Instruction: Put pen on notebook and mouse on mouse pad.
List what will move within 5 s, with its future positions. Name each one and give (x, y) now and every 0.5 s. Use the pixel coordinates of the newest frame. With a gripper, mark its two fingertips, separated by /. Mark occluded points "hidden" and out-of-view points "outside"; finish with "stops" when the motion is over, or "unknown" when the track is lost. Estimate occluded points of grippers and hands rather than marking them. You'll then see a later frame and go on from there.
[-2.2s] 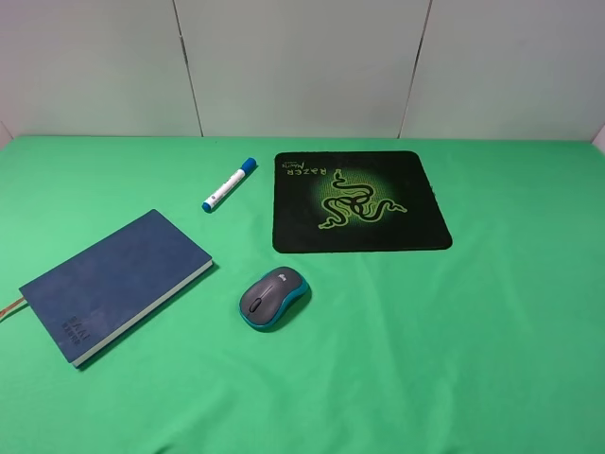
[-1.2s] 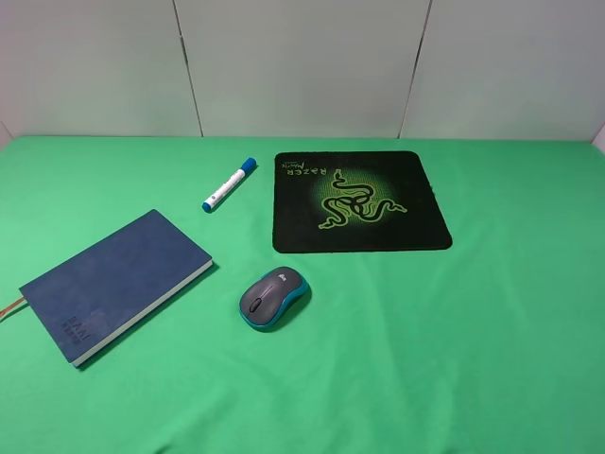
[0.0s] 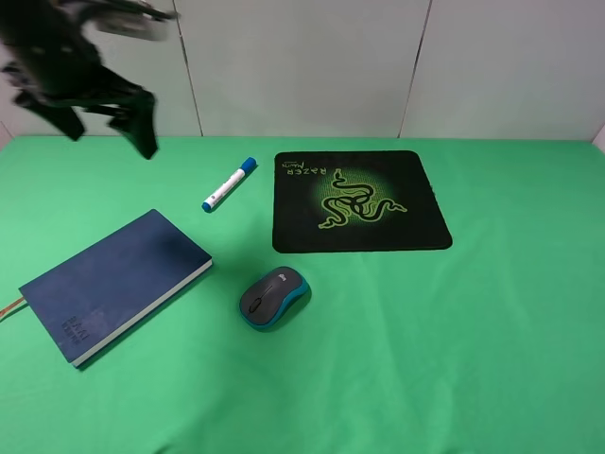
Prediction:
white marker pen with blue cap: (230, 184) (230, 184) (230, 184) (230, 184) (229, 185) (224, 178) (203, 164) (171, 186) (128, 246) (104, 267) (102, 266)
black robot gripper: (76, 139)/(149, 158) (167, 156)/(226, 175) (198, 184)/(251, 201) (205, 187)/(252, 203) (220, 191)/(233, 197) (214, 183)/(226, 188) (192, 171)/(205, 176) (157, 194)/(171, 200) (113, 257)/(127, 263) (89, 277)/(103, 284) (88, 277)/(102, 283)

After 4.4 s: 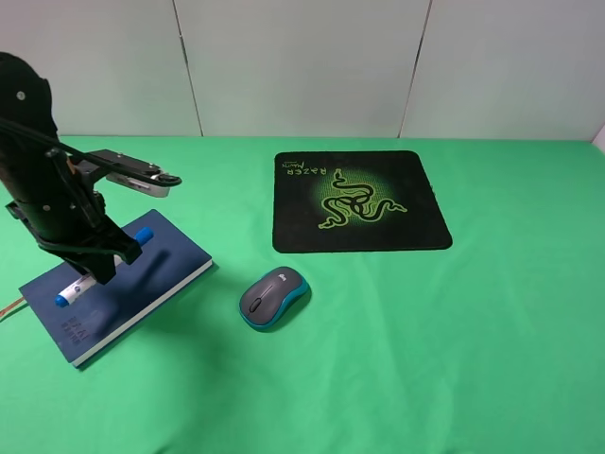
black robot gripper: (90, 277)/(104, 284) (88, 277)/(102, 283) (87, 276)/(100, 283) (60, 268)/(125, 288) (51, 262)/(124, 284) (28, 225)/(111, 246) (44, 211)/(130, 237) (130, 243)/(203, 278) (213, 268)/(276, 312) (238, 270)/(298, 318) (244, 276)/(302, 323)

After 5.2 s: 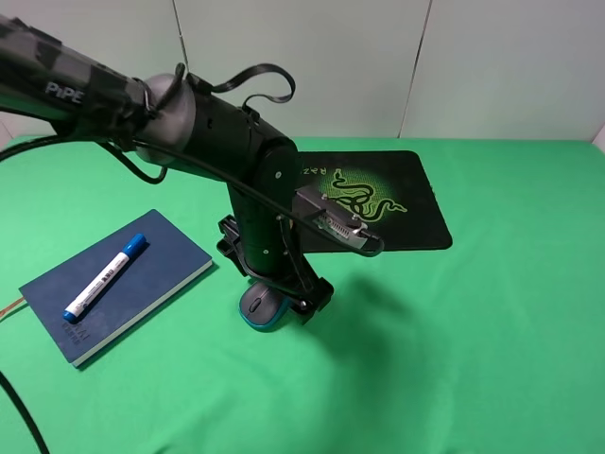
gray and teal computer mouse: (274, 298) (273, 299) (275, 291) (287, 255) (297, 217) (310, 196) (335, 191) (341, 198) (345, 205) stops
black robot gripper: (246, 276)/(303, 323) (251, 284)/(296, 320) (258, 282)/(295, 310) (269, 247)/(310, 274) (278, 210)/(319, 233) (293, 192)/(331, 210) (319, 187)/(355, 204) (323, 189)/(363, 208) (319, 181)/(377, 208) (316, 174)/(375, 201) (306, 145)/(371, 172)

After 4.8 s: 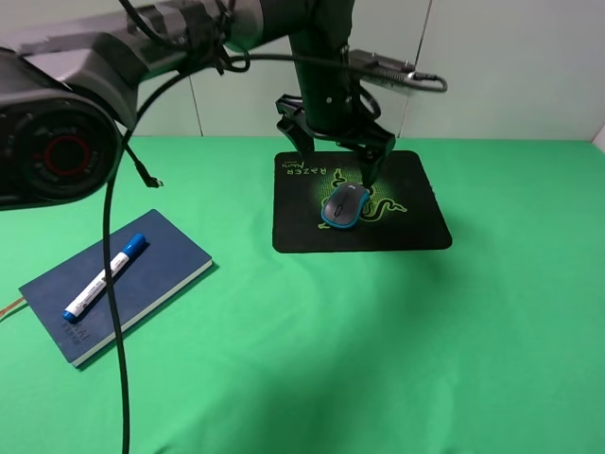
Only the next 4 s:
black robot gripper: (307, 160)/(368, 187) (305, 123)/(376, 148) (219, 131)/(302, 162) outside outside outside outside outside outside

